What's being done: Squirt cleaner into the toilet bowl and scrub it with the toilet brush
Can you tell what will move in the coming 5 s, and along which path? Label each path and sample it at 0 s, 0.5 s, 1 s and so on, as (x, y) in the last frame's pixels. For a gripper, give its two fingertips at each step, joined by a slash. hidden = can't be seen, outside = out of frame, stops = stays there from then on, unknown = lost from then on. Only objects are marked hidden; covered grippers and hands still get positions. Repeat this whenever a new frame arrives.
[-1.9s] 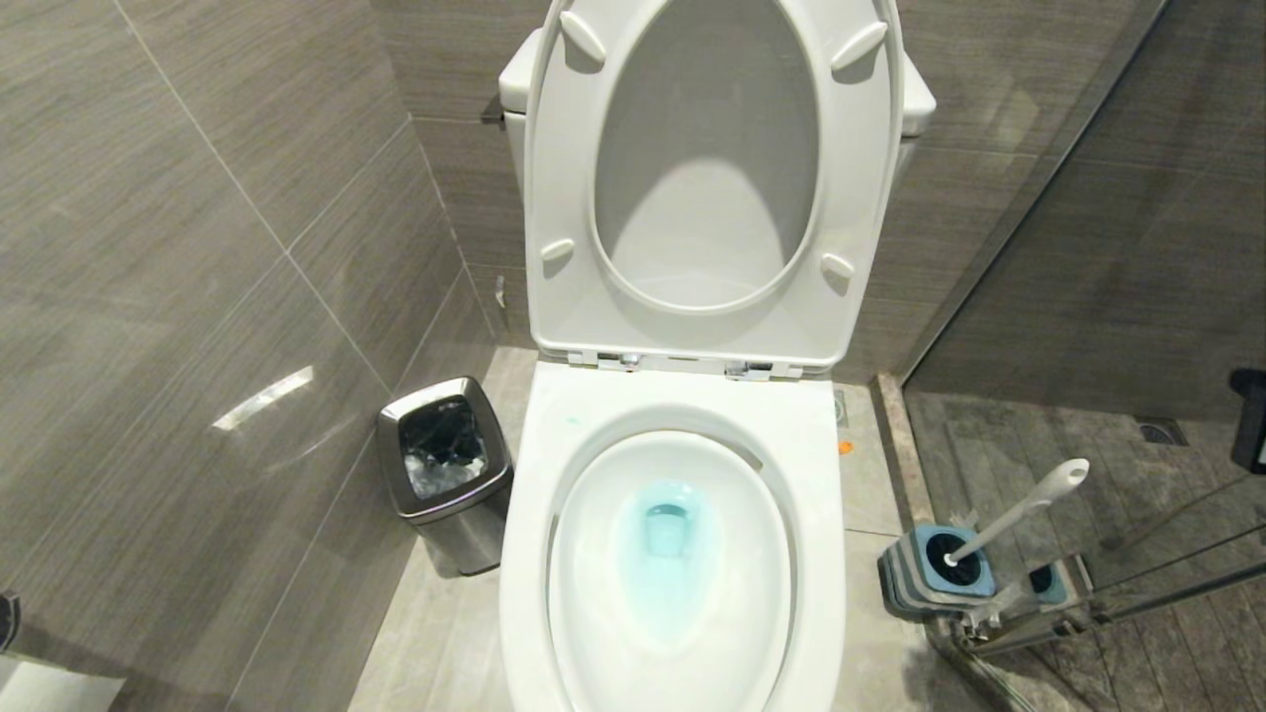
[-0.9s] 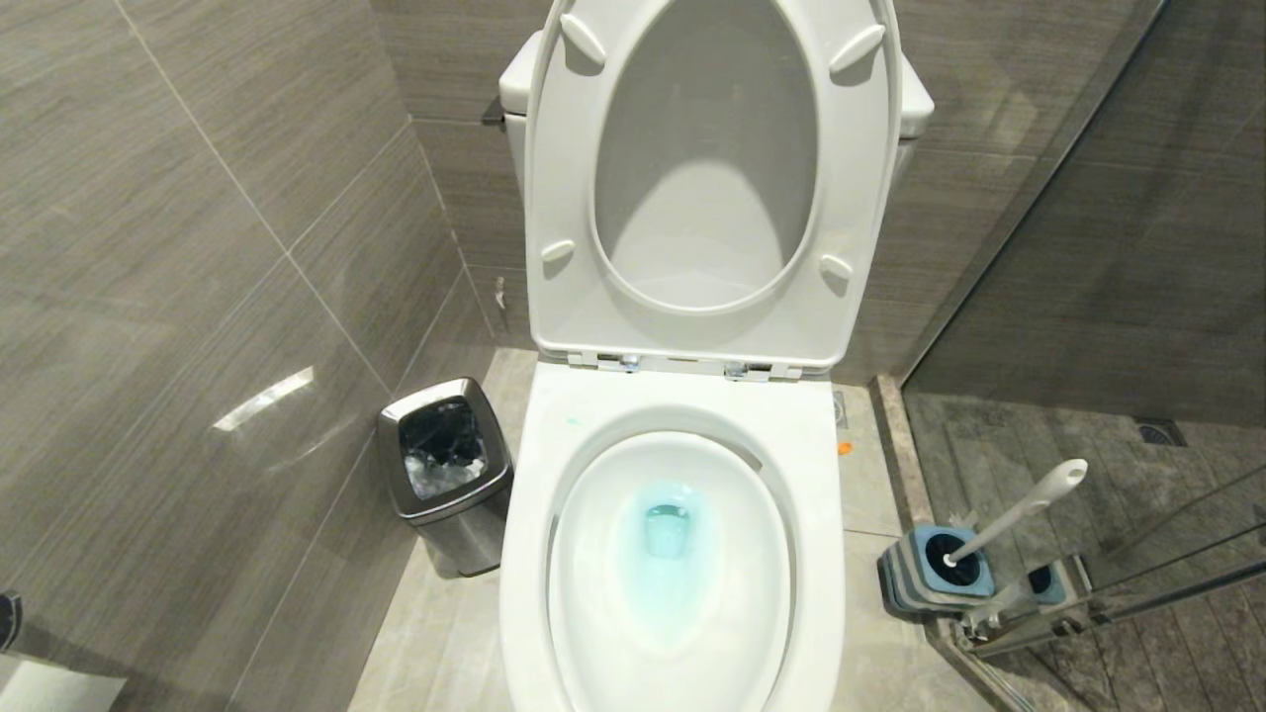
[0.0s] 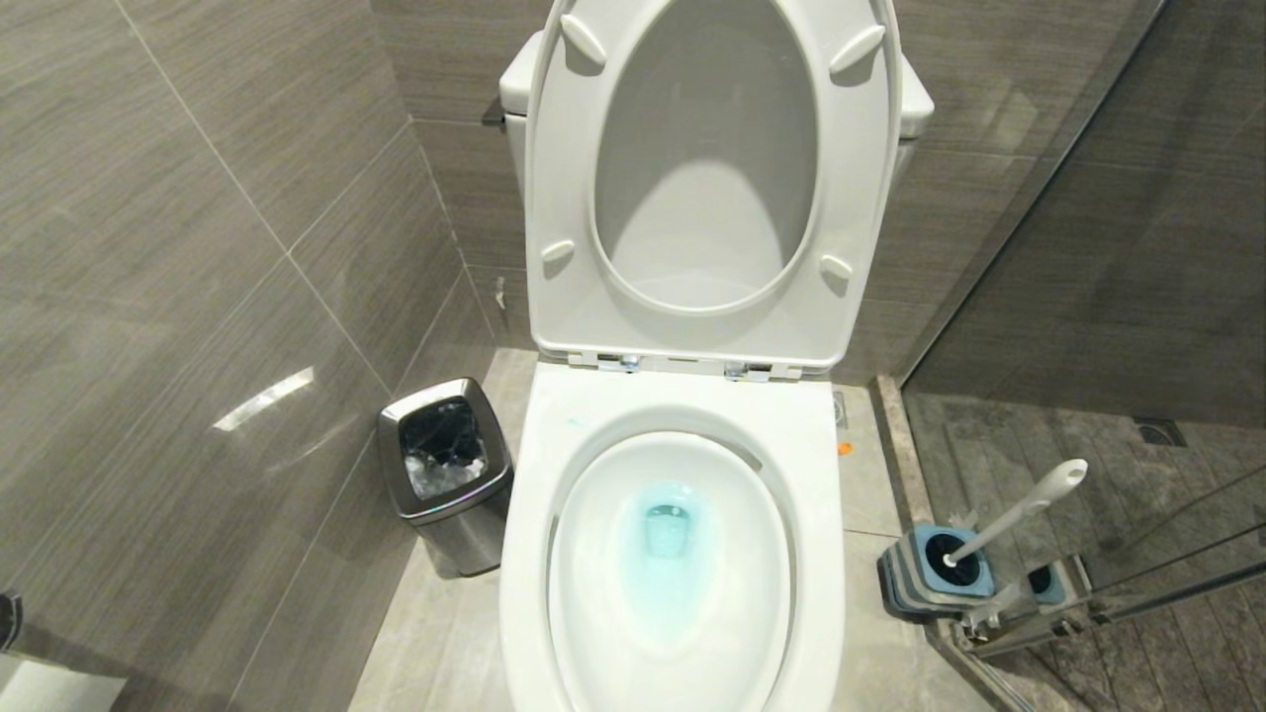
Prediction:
robot's left gripper: outside outside outside outside outside (45, 105)/(48, 105) outside (260, 51)/(263, 51) (239, 46)/(242, 46) (216, 40)/(220, 41) (221, 41)/(224, 41)

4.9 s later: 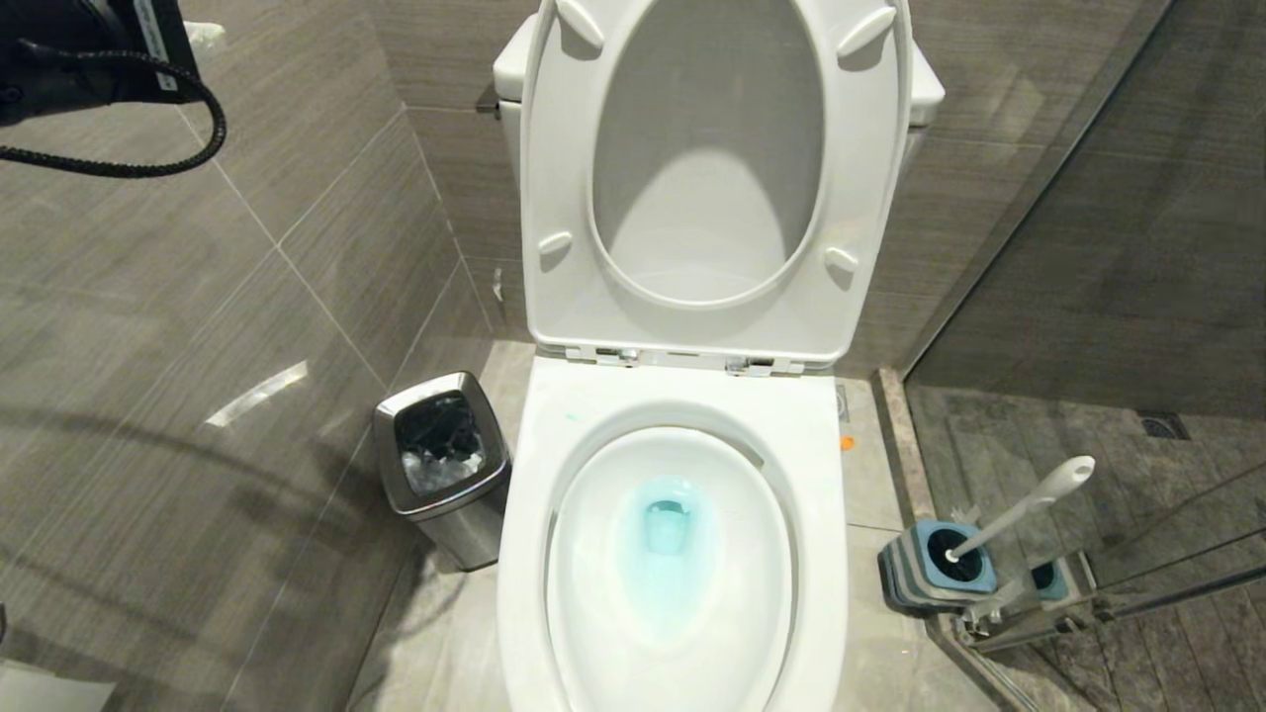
white toilet lid: (708, 150) (723, 117) (734, 99) stops
white toilet seat: (706, 158) (721, 125) (732, 107) stops
robot's left gripper: (219, 39)/(222, 39) (221, 42)/(224, 42) (218, 40)/(221, 40) (114, 22)/(118, 23) (260, 18)/(263, 19) outside outside outside outside outside (476, 46)/(479, 46)

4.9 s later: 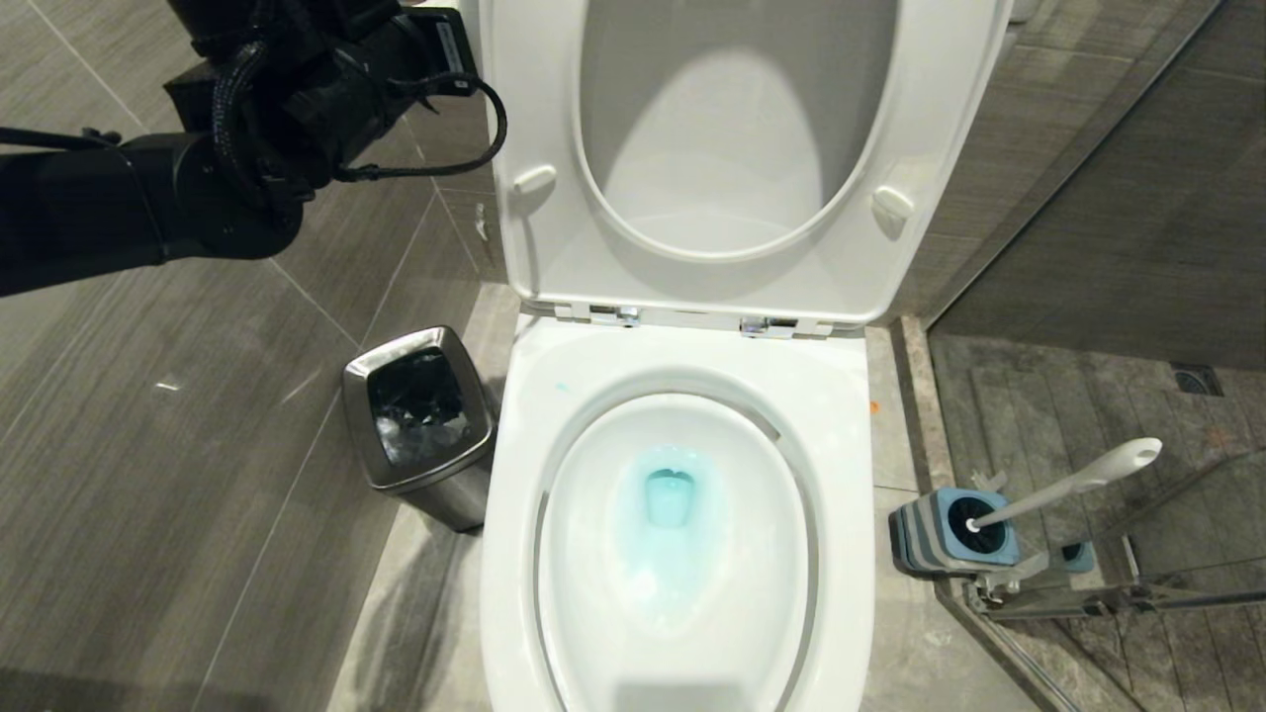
robot's left gripper: (469, 31)/(471, 32) (487, 73)/(489, 73) (410, 19)/(412, 19) outside outside outside outside outside outside outside outside

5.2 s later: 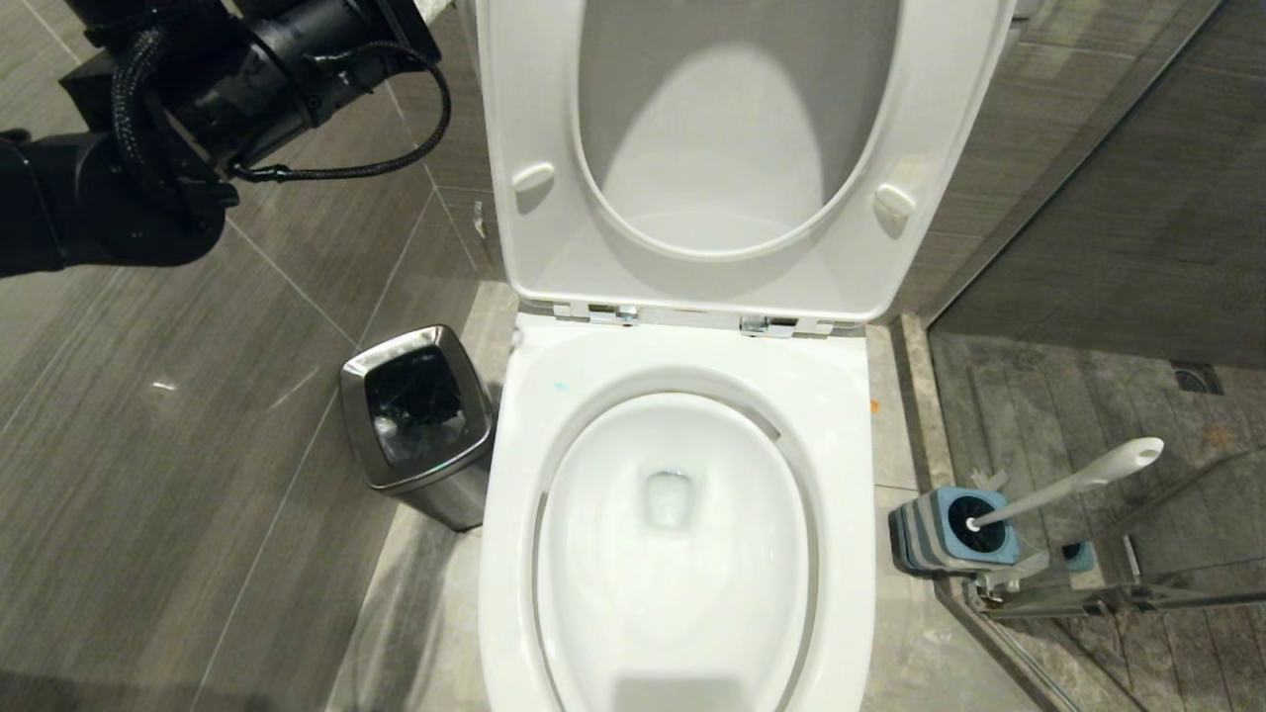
white toilet lid: (734, 99) (735, 99) (742, 99) (766, 106) (798, 132) (816, 163) (817, 201) (815, 243) (810, 298) (801, 351) (762, 358)
white toilet seat: (732, 107) (733, 107) (741, 107) (768, 120) (790, 308) (788, 462) (775, 507) (763, 533) (751, 547) (743, 558) (726, 552)
robot's left gripper: outside outside outside (524, 49)/(525, 48) (471, 131)/(471, 128) (395, 3)/outside outside outside outside outside outside

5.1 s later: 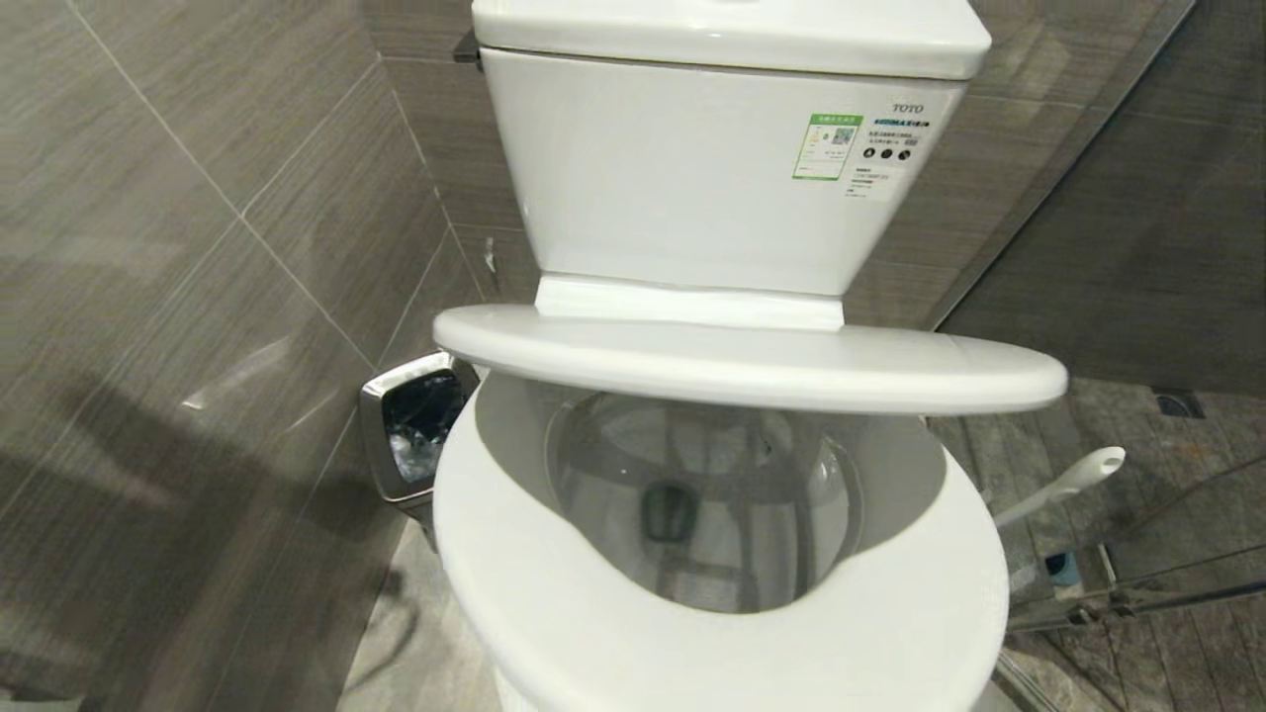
white toilet lid: (748, 356) (716, 365) (704, 381) (703, 392) (702, 401) (700, 413) (700, 425) (699, 438) (697, 465) (694, 509) (690, 531)
white toilet seat: (720, 548) (701, 522) (694, 514) (693, 524) (692, 532) (690, 539) (690, 544) (690, 549) (690, 553) stops
robot's left gripper: outside outside outside outside outside (394, 219)/(396, 221) (566, 259)/(568, 262) (581, 363)/(583, 366) (585, 472)/(587, 476) (593, 561)/(594, 565) (612, 603)/(613, 607)

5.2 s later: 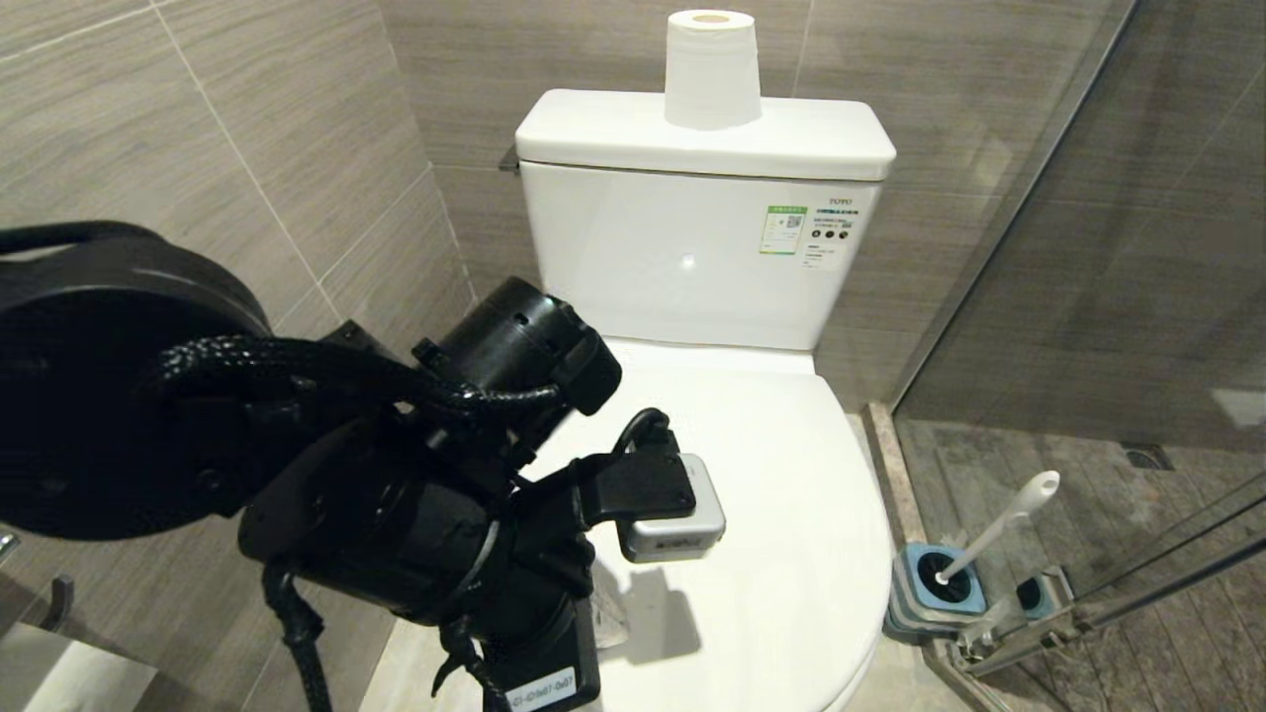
white toilet lid: (688, 540) (686, 553) (684, 561) stops
robot's left gripper: (617, 619)/(618, 623) (642, 641)/(643, 645) (626, 645)/(627, 649) (641, 672)/(642, 675) (674, 670)/(675, 674) (672, 677)/(673, 681) (670, 638)/(671, 642) (661, 472)/(663, 475) (534, 181)/(537, 182) (322, 94)/(325, 95) outside

